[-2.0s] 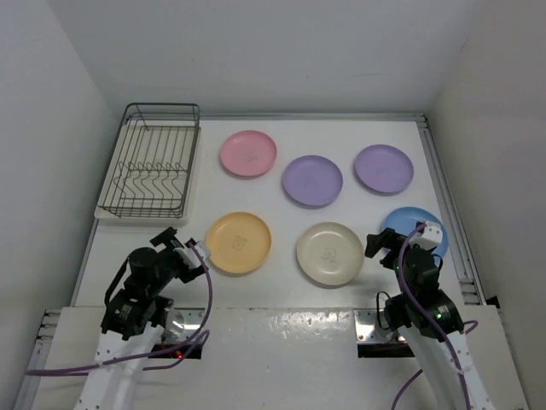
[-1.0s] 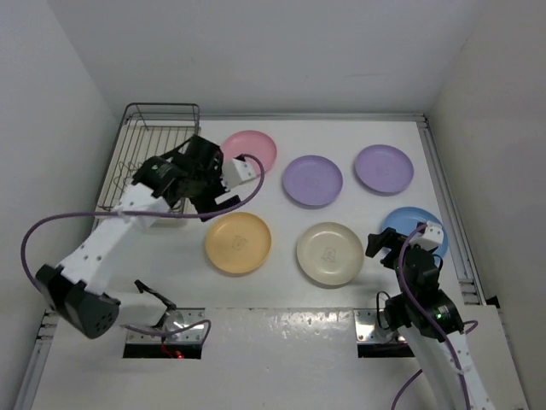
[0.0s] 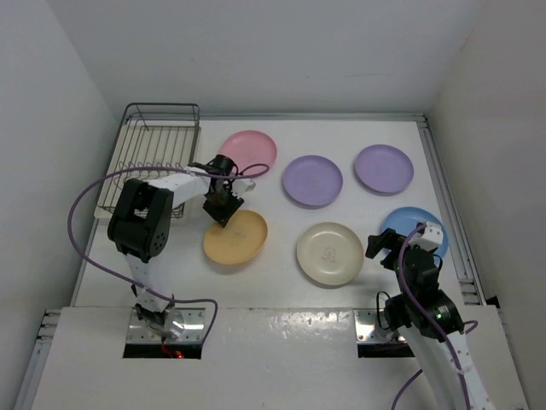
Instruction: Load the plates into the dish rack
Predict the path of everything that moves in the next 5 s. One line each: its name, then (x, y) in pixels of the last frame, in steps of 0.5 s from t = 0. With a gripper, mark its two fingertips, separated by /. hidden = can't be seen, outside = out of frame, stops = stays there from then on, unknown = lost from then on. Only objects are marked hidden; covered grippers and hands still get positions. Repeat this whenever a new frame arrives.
orange plate: (235, 237) (241, 186) (132, 99) (86, 131) (89, 139) (98, 150) (101, 158) (109, 160) (114, 164) stops
robot's left gripper: (218, 220)/(225, 226) (216, 176)/(216, 176) (98, 99)/(98, 99) (58, 136)/(58, 136) (62, 147)/(62, 147) (74, 153)/(74, 153) (78, 158)/(78, 158) (87, 167)/(87, 167) (94, 170)/(94, 170) (97, 175)/(98, 175) (97, 174)/(99, 174)
robot's right gripper: (371, 236)/(400, 246) (372, 236)/(401, 246) (373, 236)/(402, 246) (374, 236)/(403, 246) (374, 235)/(403, 246) (374, 236)/(403, 246) (374, 236)/(404, 246) (375, 235)/(405, 246) (379, 234)/(409, 245) stops

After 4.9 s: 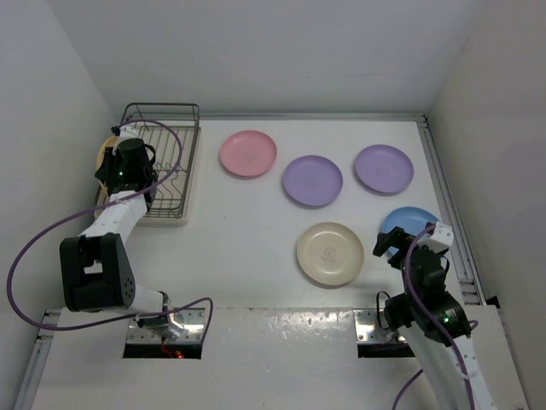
pink plate: (248, 154) (248, 154) (248, 154) (248, 154) (248, 154) (248, 154) (248, 154) (248, 154) (250, 151) (250, 145) (208, 110)
robot's left gripper: (97, 174)/(99, 174) (89, 182)/(106, 181) (87, 169)/(120, 172) (128, 184)/(160, 191) (127, 185)/(159, 194) (183, 169)/(209, 187) (228, 154)/(251, 161) (214, 150)/(237, 152) (214, 150)/(231, 150) (226, 147)/(226, 147) (204, 112)/(204, 112)
robot's right gripper: (381, 234)/(411, 245) (381, 234)/(412, 245) (381, 234)/(412, 248) (376, 240)/(405, 254) (375, 237)/(406, 249) (344, 230)/(374, 236) (342, 211)/(372, 217) (343, 204)/(372, 212) (346, 191)/(372, 203) (353, 192)/(380, 204) (356, 221)/(385, 230)

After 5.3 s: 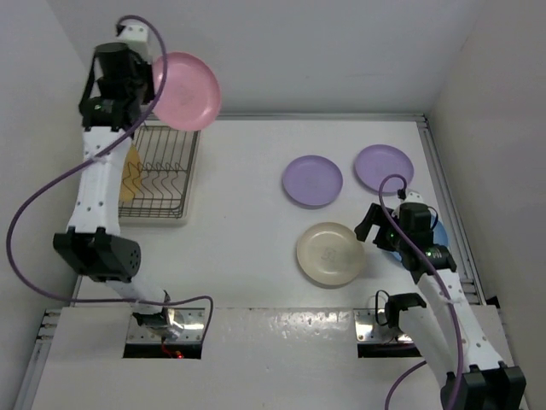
pink plate: (184, 91) (120, 125) (109, 148) (116, 154) (128, 165) stops
blue plate: (414, 237) (414, 237) (414, 237) (414, 237) (414, 237) (414, 237) (414, 237) (414, 237) (411, 230) (371, 195) (296, 211)
robot's left gripper: (149, 83)/(149, 83) (83, 125)/(83, 125) (91, 131)/(91, 131) (102, 135)/(102, 135) (111, 148)/(111, 148) (114, 156)/(116, 157) (106, 158)/(129, 166) (103, 138)/(133, 147) (140, 143)/(169, 157) (215, 168)/(232, 191) (241, 180)/(253, 202)
robot's right gripper: (357, 229)/(385, 236) (362, 242)/(391, 250) (361, 246)/(390, 254) (360, 247)/(389, 256) (368, 237)/(397, 249) (372, 216)/(400, 233) (376, 236)/(399, 258) (404, 242)/(410, 273) (414, 256)/(414, 257) (430, 213)/(431, 214) (306, 222)/(307, 221)

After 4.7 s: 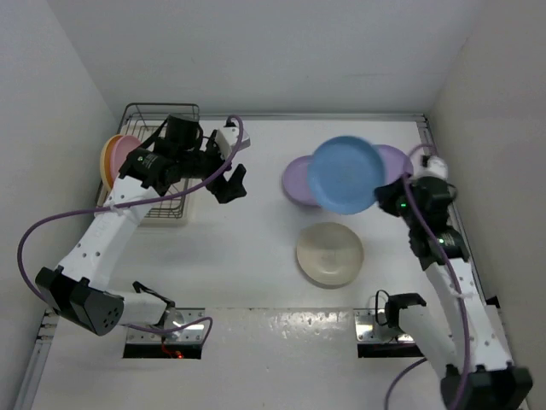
blue plate: (346, 174) (263, 234) (244, 213) (180, 144) (139, 147) (137, 145) (138, 147) (135, 157) (133, 166) stops
robot's left gripper: (233, 170)/(247, 194) (234, 192)/(246, 211) (233, 203)/(233, 203) (126, 133)/(127, 133) (114, 144)/(116, 144) (119, 148)/(121, 148) (120, 147)/(121, 147) (115, 153)/(117, 153) (108, 177)/(126, 178) (104, 137)/(136, 140) (216, 189)/(232, 207)
robot's right gripper: (378, 189)/(379, 190) (292, 222)/(293, 221) (279, 218)/(300, 208) (302, 207)/(332, 199) (297, 199)/(328, 192) (292, 203)/(323, 194) (297, 202)/(328, 193) (306, 201)/(338, 193) (313, 201)/(346, 196) (346, 222)/(370, 226) (360, 257)/(361, 258)

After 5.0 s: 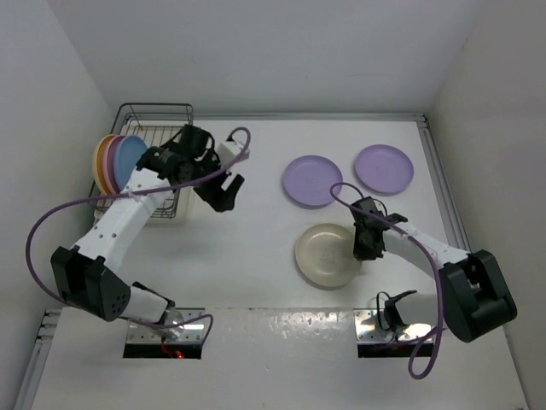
beige plate: (328, 255) (276, 253) (254, 238) (165, 167) (136, 147) (137, 154) (140, 167) stops
purple plate: (312, 180) (312, 180) (312, 180) (312, 180) (312, 180) (312, 180) (312, 180) (312, 180) (312, 180) (311, 179) (232, 126)
robot's left gripper: (216, 189)/(233, 207) (230, 213)/(242, 234) (234, 225)/(235, 226) (148, 151)/(151, 151) (111, 153)/(113, 153) (116, 160)/(119, 160) (127, 179)/(129, 179) (114, 148)/(150, 146) (246, 154)/(267, 167) (282, 171)/(291, 175) (260, 148)/(260, 148)
robot's right gripper: (360, 257)/(361, 258) (313, 246)/(314, 246) (286, 225)/(287, 224) (281, 225)/(310, 211) (298, 233)/(327, 223) (305, 232)/(335, 223) (309, 232)/(340, 223) (326, 223)/(358, 224) (362, 204)/(386, 223) (373, 208)/(398, 227) (379, 208)/(403, 229)

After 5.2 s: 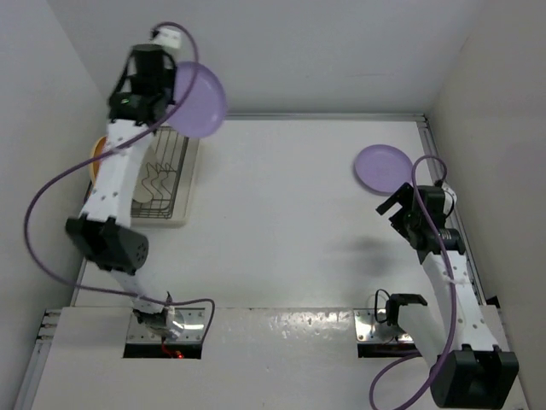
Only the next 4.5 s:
purple plate: (194, 100) (139, 137) (127, 141) (133, 151) (140, 161) (148, 169) stops
purple plate: (384, 168) (384, 168) (384, 168) (384, 168) (384, 168) (384, 168) (384, 168) (384, 168) (352, 150) (296, 200)
robot's left gripper: (163, 89)/(163, 89) (115, 131)/(115, 131) (110, 125)/(110, 125) (116, 135)/(116, 135) (130, 155)/(130, 155) (126, 146)/(154, 158) (139, 162)/(167, 175) (136, 161)/(165, 173) (146, 158)/(177, 171) (209, 169)/(231, 188)
robot's right gripper: (381, 206)/(405, 228) (375, 218)/(398, 239) (373, 221)/(397, 242) (374, 222)/(398, 242) (375, 221)/(400, 242) (370, 189)/(393, 209) (387, 176)/(406, 192) (399, 176)/(417, 192) (379, 159)/(380, 160) (312, 194)/(313, 194)

